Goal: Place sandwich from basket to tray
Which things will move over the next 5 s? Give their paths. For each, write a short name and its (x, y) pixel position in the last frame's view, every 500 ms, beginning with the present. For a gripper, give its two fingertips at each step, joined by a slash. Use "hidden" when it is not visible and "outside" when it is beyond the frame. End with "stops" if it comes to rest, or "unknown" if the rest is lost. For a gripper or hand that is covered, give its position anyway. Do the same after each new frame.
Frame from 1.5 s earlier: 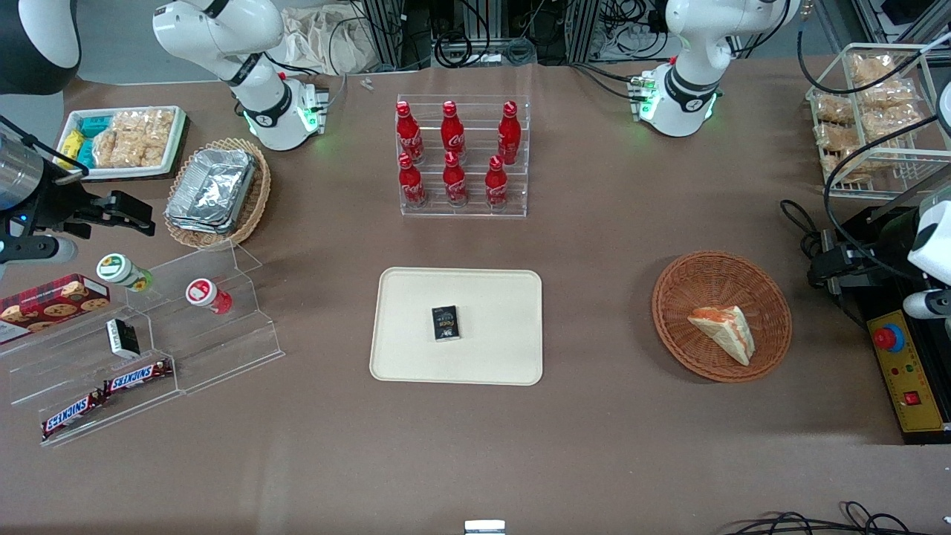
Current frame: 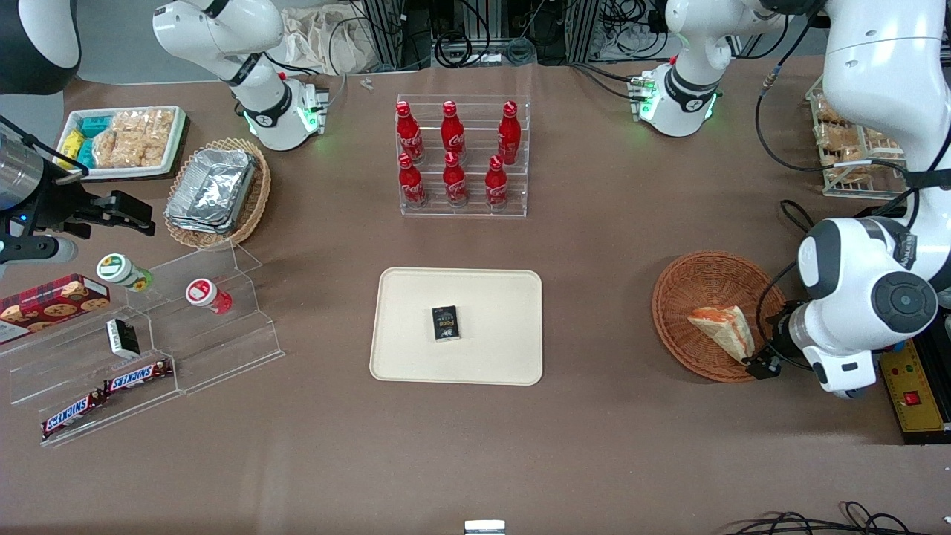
wrapped triangular sandwich: (724, 331) (724, 331) (724, 331) (718, 332) (697, 333) (677, 334) (597, 339) hidden hidden (520, 345) (520, 345)
right gripper: (782, 321)/(767, 348) (765, 320)/(750, 345) (749, 320)/(734, 342) (732, 320)/(717, 340) (714, 320)/(698, 340) (695, 320)/(679, 339) (613, 331)/(594, 340) (534, 336)/(513, 336) (529, 340)/(508, 340) (548, 340)/(519, 340) (676, 326)/(645, 320)

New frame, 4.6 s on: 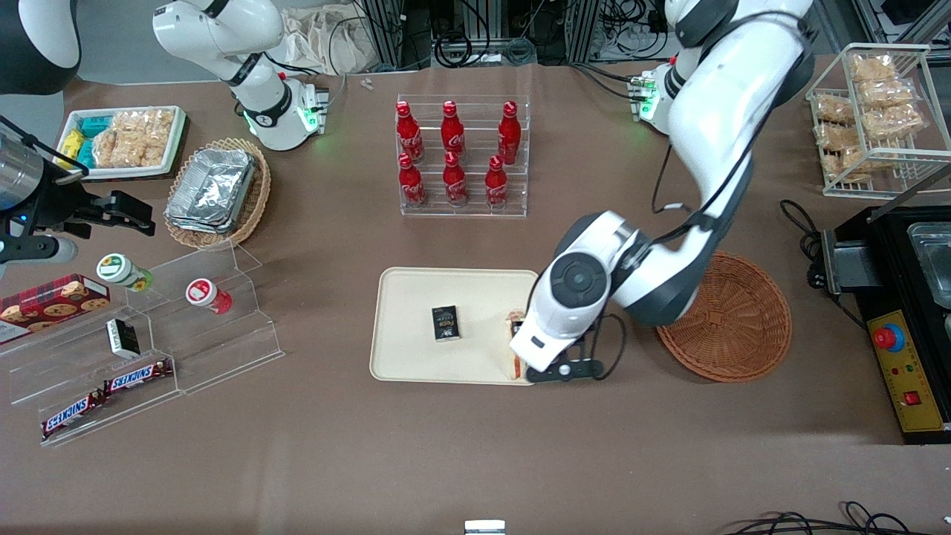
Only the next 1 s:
right gripper: (551, 340)/(522, 340) (700, 322)/(669, 315) (780, 273)/(749, 265)

